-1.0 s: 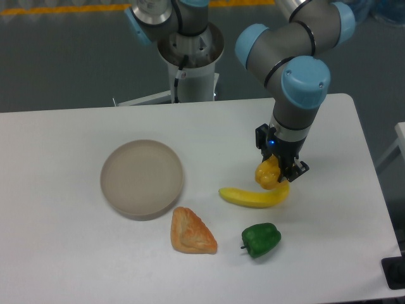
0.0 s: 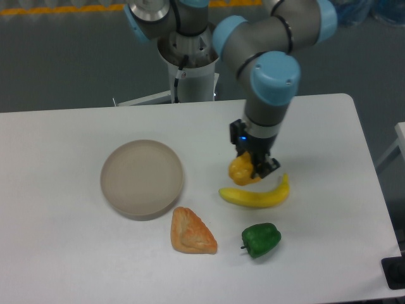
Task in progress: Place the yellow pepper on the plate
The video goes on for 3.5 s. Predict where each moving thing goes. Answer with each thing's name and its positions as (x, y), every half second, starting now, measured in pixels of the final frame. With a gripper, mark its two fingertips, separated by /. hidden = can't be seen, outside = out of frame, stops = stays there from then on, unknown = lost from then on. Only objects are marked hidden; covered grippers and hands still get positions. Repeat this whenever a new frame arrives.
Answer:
yellow pepper: (244, 170) (184, 172) (146, 176) (138, 181) stops
gripper: (253, 172)/(246, 164) (191, 173)/(185, 164) (149, 174)/(142, 164) (153, 187)/(133, 162) (175, 197)/(151, 172) (233, 178)/(209, 151) (274, 170)/(250, 143) (280, 181)/(257, 154)

